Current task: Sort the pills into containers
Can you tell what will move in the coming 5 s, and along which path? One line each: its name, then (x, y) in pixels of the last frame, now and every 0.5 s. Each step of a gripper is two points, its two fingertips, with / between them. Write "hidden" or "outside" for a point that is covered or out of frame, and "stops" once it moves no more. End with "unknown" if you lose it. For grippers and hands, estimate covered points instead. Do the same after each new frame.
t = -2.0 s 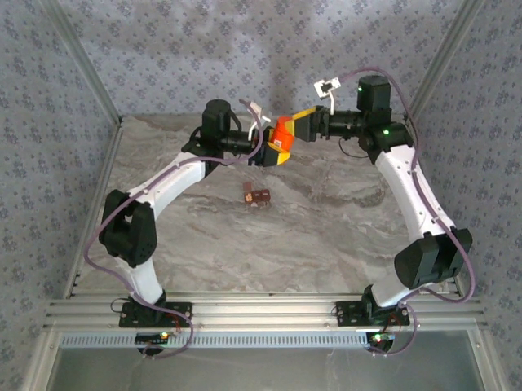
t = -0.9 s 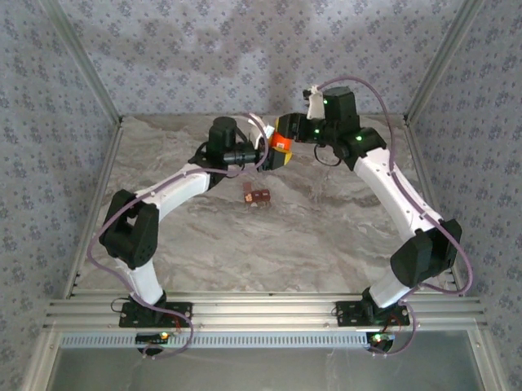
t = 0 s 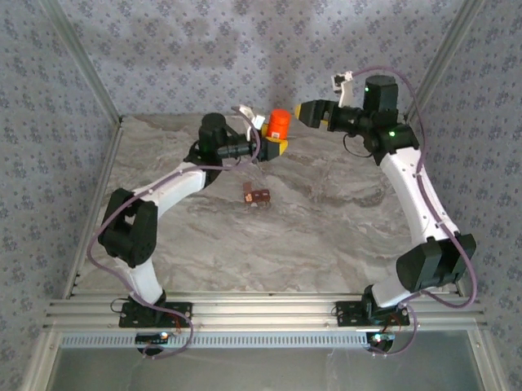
orange pill bottle: (277, 127) (281, 134) (280, 135) (279, 137) (279, 138) (278, 135) (280, 135) stops
robot's left gripper: (282, 134)/(287, 143) (287, 143)/(287, 152) (286, 145)/(286, 154) (281, 148)/(287, 157) (279, 144)/(288, 152) (283, 144)/(289, 153) (286, 141)/(287, 150) (287, 146)/(287, 155) stops
robot's right gripper: (295, 110)/(310, 112) (281, 130)/(291, 126) (283, 129)/(289, 127) (278, 132)/(287, 133) (277, 128)/(287, 131) (300, 111)/(314, 117) (294, 116)/(306, 114) (284, 122)/(294, 119) stops

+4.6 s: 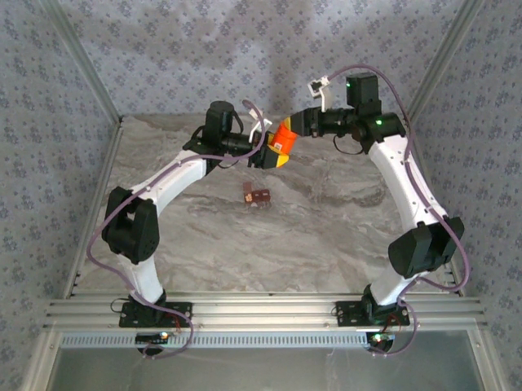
orange pill bottle: (283, 138) (283, 138) (283, 137) (284, 136) (285, 136) (285, 138) (288, 141) (291, 143) (294, 147) (305, 163) (316, 180)
robot's left gripper: (288, 149)/(288, 158) (287, 148)/(289, 157) (289, 146)/(290, 155) (289, 145)/(290, 154) (289, 146)/(290, 154) (288, 147)/(291, 155) (290, 149)/(295, 157) (293, 150)/(297, 159) (294, 151)/(298, 161) (286, 150)/(296, 168) (258, 145)/(276, 162)
robot's right gripper: (284, 124)/(290, 122) (281, 122)/(292, 121) (279, 132)/(291, 130) (279, 131)/(291, 129) (282, 127)/(291, 126) (281, 127)/(292, 128) (282, 129)/(296, 132) (288, 133)/(296, 133) (291, 133)/(299, 134) (302, 150)/(312, 152) (311, 170)/(323, 169)

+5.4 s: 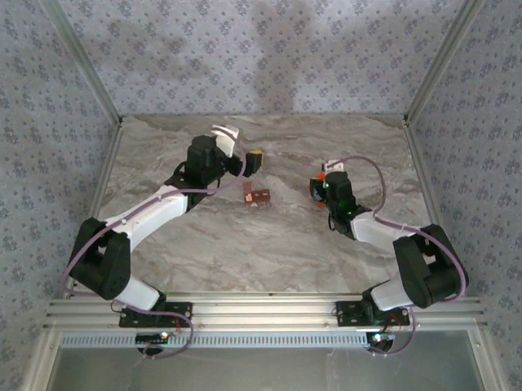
robot's left gripper: (233, 141)/(259, 152) (221, 138)/(248, 143) (203, 143)/(231, 140) (213, 152)/(214, 152) (226, 167)/(226, 167) (241, 171)/(241, 171) (242, 174)/(242, 174) (243, 177)/(243, 177) (248, 180)/(248, 180) (248, 187)/(248, 187) (250, 189)/(250, 189)
robot's right gripper: (316, 179)/(328, 179) (318, 179)/(337, 180) (316, 151)/(337, 152) (271, 173)/(282, 173) (266, 188)/(268, 188) (266, 191)/(269, 191) (265, 191)/(273, 192) stops

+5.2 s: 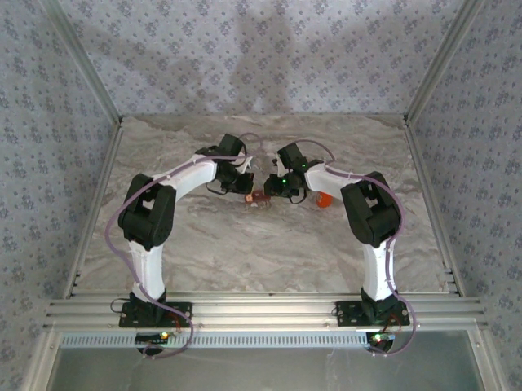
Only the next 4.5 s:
robot's left gripper: (250, 191)/(250, 191) (252, 196)/(252, 196) (251, 199)/(251, 199) (251, 200)/(251, 200) (251, 200)/(251, 200) (235, 158)/(252, 160) (166, 132)/(200, 134) (129, 181)/(161, 177) (149, 193)/(178, 192) (148, 186)/(176, 184)
robot's right gripper: (267, 192)/(274, 193) (267, 192)/(274, 192) (268, 191)/(274, 192) (268, 191)/(274, 192) (268, 190)/(274, 191) (269, 170)/(282, 173) (346, 111)/(374, 123) (369, 175)/(398, 185) (354, 192)/(382, 196) (351, 184)/(380, 187)

